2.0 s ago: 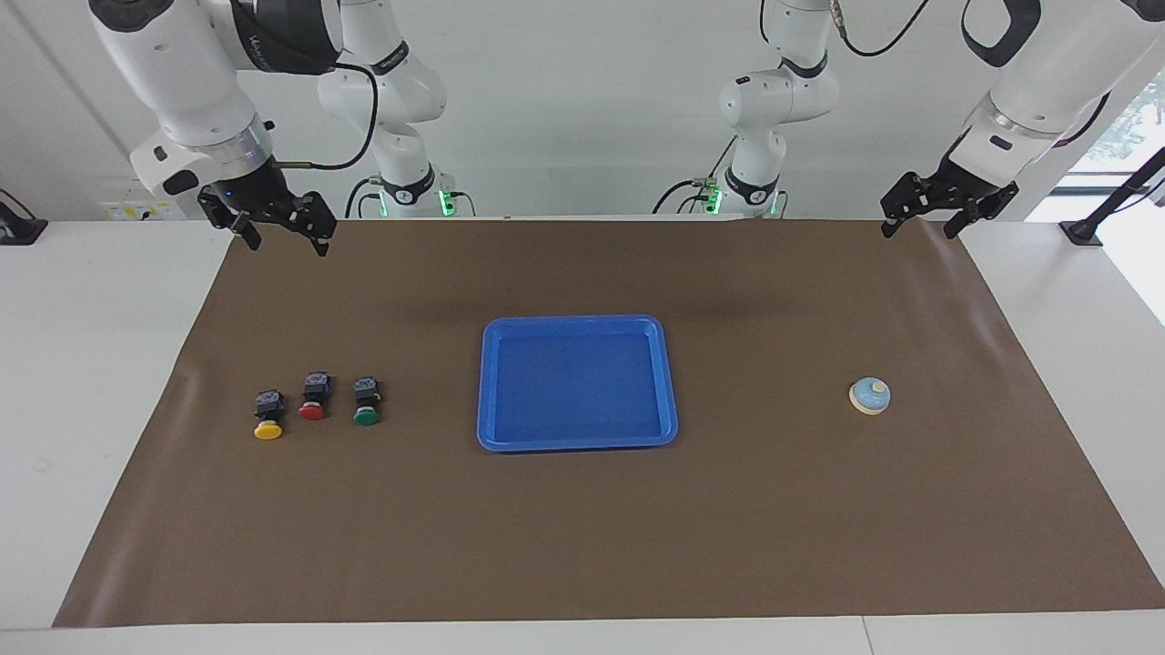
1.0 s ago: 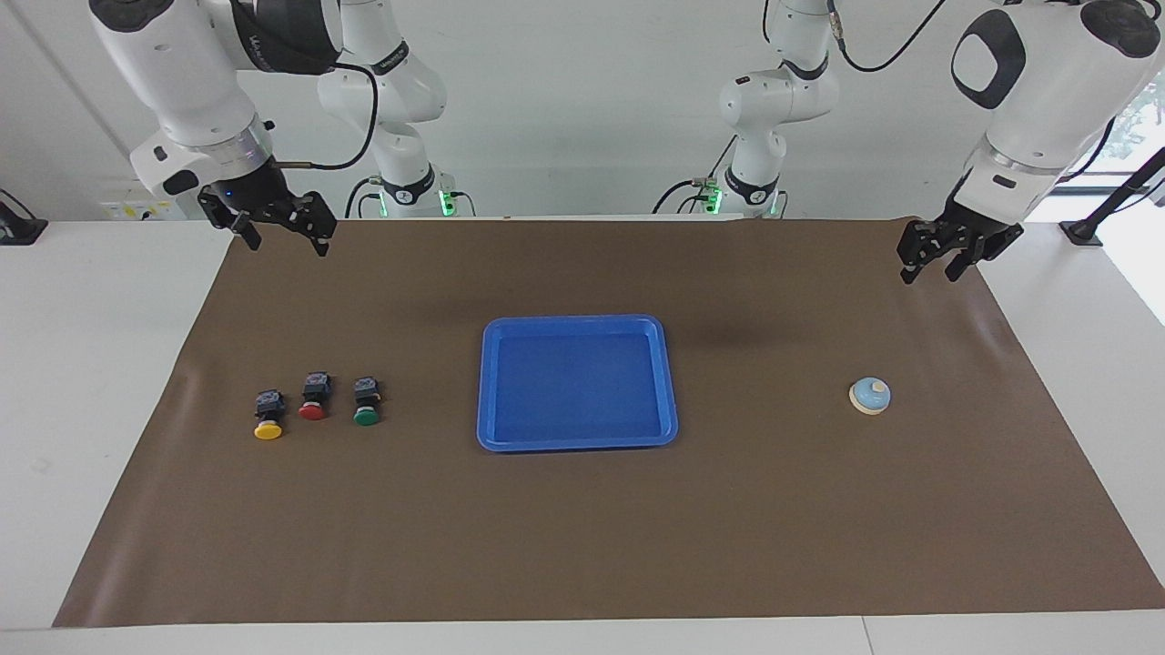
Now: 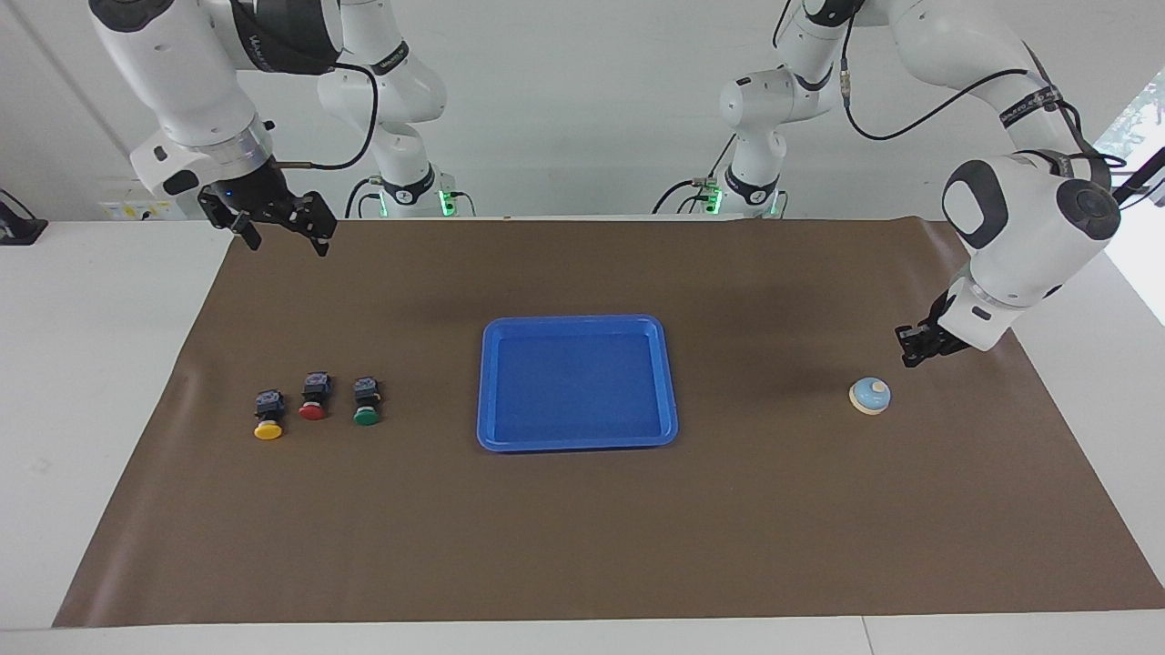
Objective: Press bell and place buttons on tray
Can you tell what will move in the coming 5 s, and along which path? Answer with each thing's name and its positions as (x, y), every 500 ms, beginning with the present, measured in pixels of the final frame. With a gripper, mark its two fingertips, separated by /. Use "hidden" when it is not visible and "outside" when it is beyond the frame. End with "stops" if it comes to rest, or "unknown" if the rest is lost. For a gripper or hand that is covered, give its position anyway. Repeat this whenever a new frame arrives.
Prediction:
robot's left gripper: (910, 359)/(910, 359) (900, 369)/(900, 369) (898, 383)/(899, 382) (889, 395)/(890, 395) (884, 395)/(885, 395) (912, 378)/(912, 378) (946, 277)/(947, 277) (919, 261)/(942, 261) (907, 255)/(967, 254) stops
robot's right gripper: (259, 244)/(322, 250) (259, 244)/(322, 250) (259, 244)/(322, 250) (259, 244)/(322, 250) (259, 244)/(322, 250) (259, 244)/(322, 250) (259, 244)/(322, 250) (259, 244)/(321, 250) (259, 244)/(322, 250) (259, 244)/(321, 250) (237, 238)/(297, 247)

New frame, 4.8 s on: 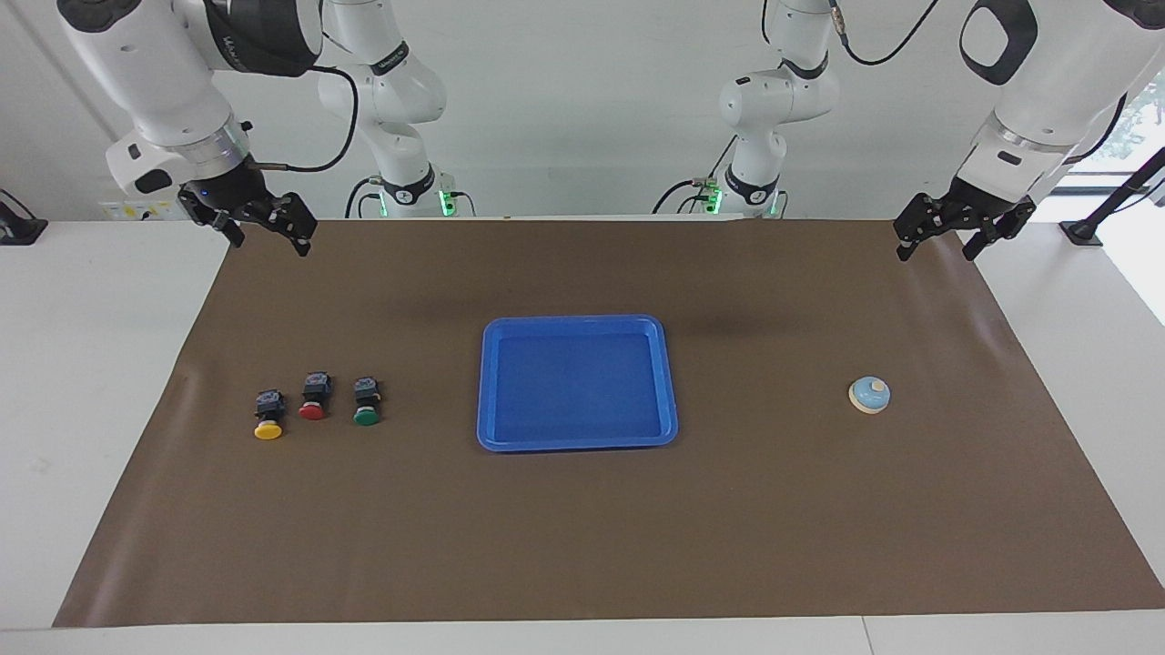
yellow push button: (269, 415) (269, 415) (269, 415) (269, 415) (269, 415) (269, 415) (271, 415) (308, 402) (445, 381) (528, 379) (531, 388)
robot's right gripper: (241, 242)/(303, 250) (235, 252)/(298, 258) (244, 334)/(303, 331) (256, 394)/(312, 384) (236, 416)/(292, 399) (242, 421)/(294, 404) (258, 420)/(281, 413) (286, 410)/(310, 403) (455, 367)/(478, 366) (503, 378)/(536, 379) (426, 382)/(482, 379)

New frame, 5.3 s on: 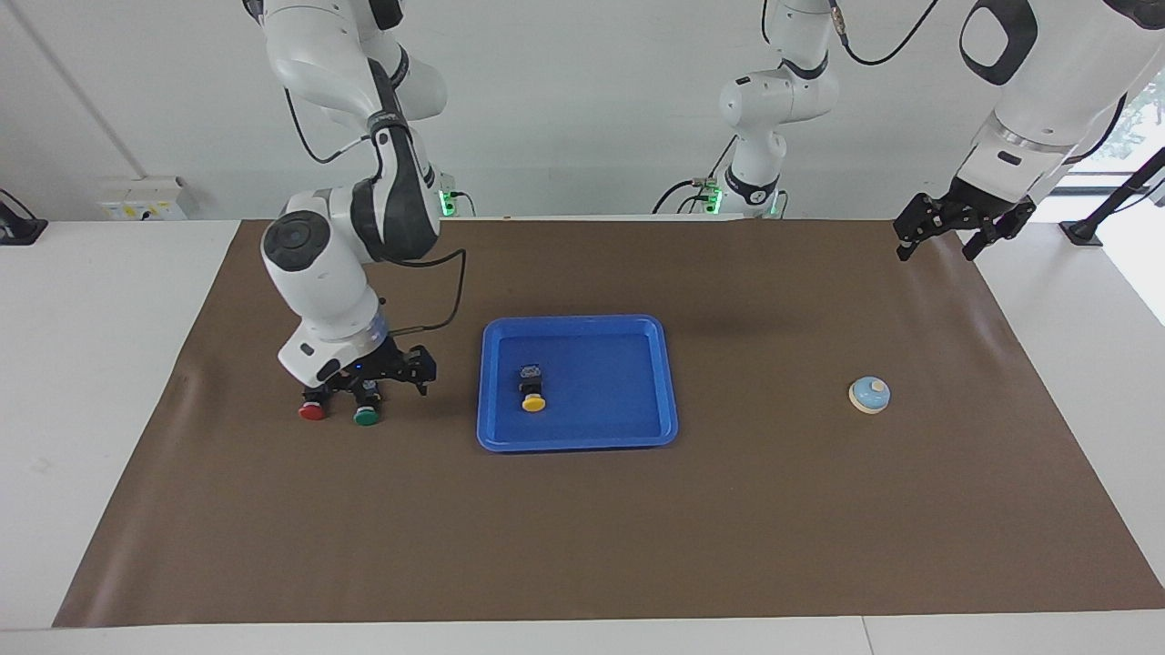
red push button: (315, 397) (315, 397) (315, 397) (317, 397) (371, 382) (523, 342) (552, 353) (567, 372) stops
robot's right gripper: (365, 397)/(421, 391) (299, 406)/(353, 399) (283, 402)/(334, 395) (305, 401)/(331, 397) (355, 387)/(380, 381) (510, 346)/(534, 345) (560, 356)/(583, 355) (558, 377)/(580, 376) (557, 382)/(579, 381) (502, 370)/(555, 366) (359, 399)/(414, 385)

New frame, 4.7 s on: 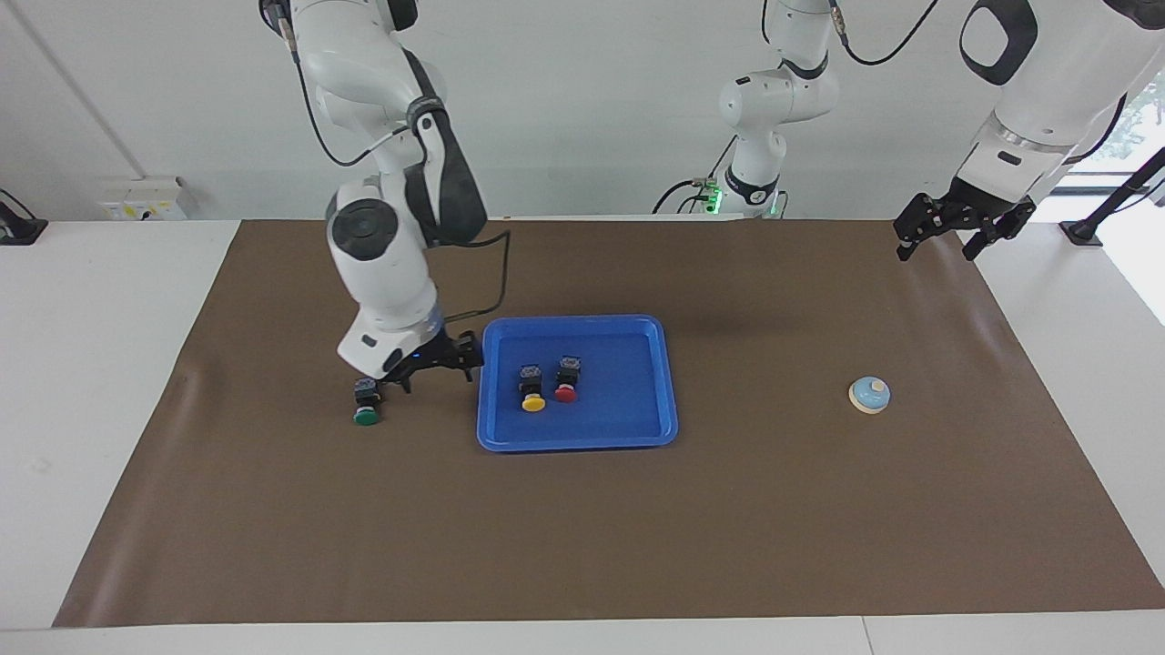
green push button: (366, 402) (366, 402) (366, 402) (366, 402) (387, 397) (406, 393) (508, 357) (610, 358) (612, 367) (603, 374) (601, 377)
robot's right gripper: (412, 387)/(468, 377) (349, 408)/(403, 398) (331, 401)/(381, 399) (344, 395)/(392, 395) (359, 398)/(381, 396) (420, 380)/(442, 376) (574, 331)/(597, 329) (608, 356)/(629, 355) (598, 369)/(618, 367) (588, 372)/(615, 370) (567, 347)/(621, 342)

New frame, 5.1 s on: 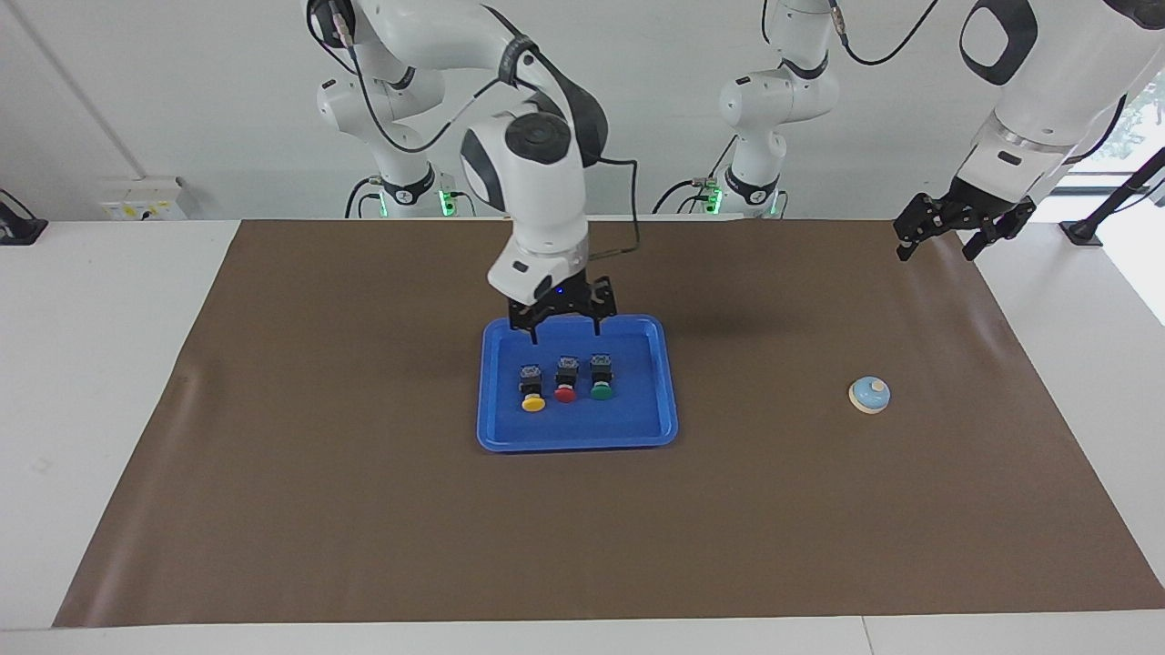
robot's left gripper: (907, 255)/(967, 254) (907, 255)/(967, 254) (907, 255)/(967, 254) (907, 255)/(967, 254) (907, 255)/(967, 254) (907, 255)/(967, 254) (887, 267)/(947, 269) (937, 322)/(942, 322) (928, 396)/(929, 396) (911, 396)/(911, 396) (890, 388)/(891, 388)
robot's right gripper: (537, 339)/(594, 331) (350, 273)/(417, 262) (279, 268)/(343, 266) stops

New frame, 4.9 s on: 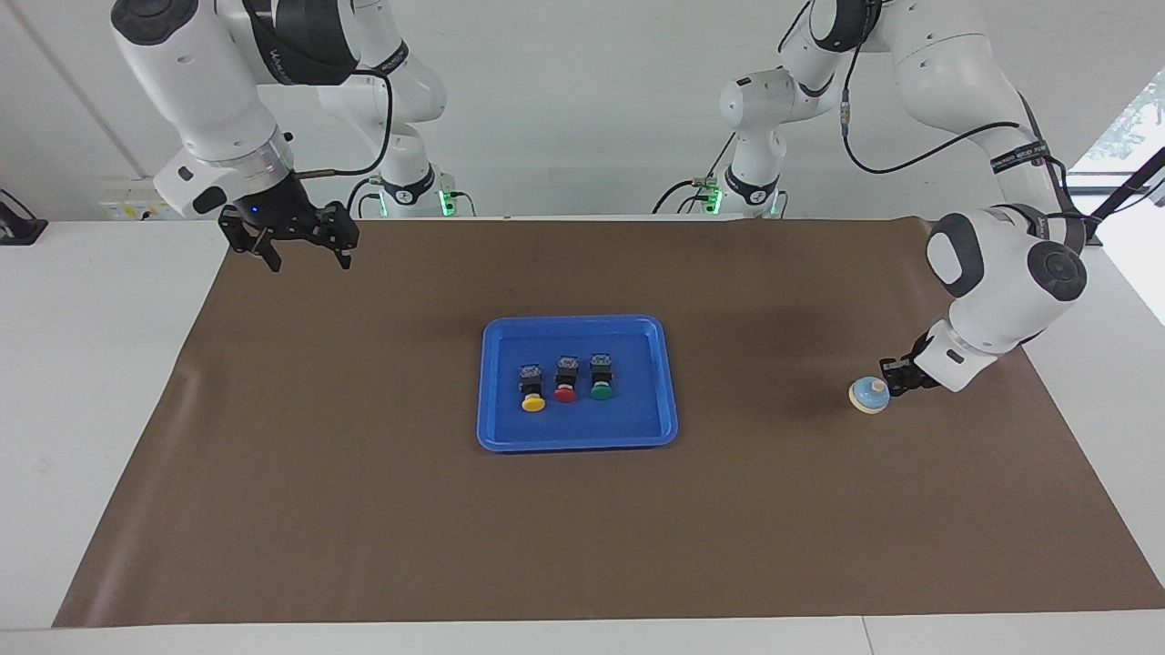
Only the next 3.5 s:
robot's left gripper: (893, 389)/(894, 389) (884, 384)/(884, 384) (878, 386)/(879, 386) (882, 383)/(883, 383) (930, 331)/(930, 331) (919, 274)/(920, 274) (896, 271)/(940, 270) (890, 266)/(947, 265)

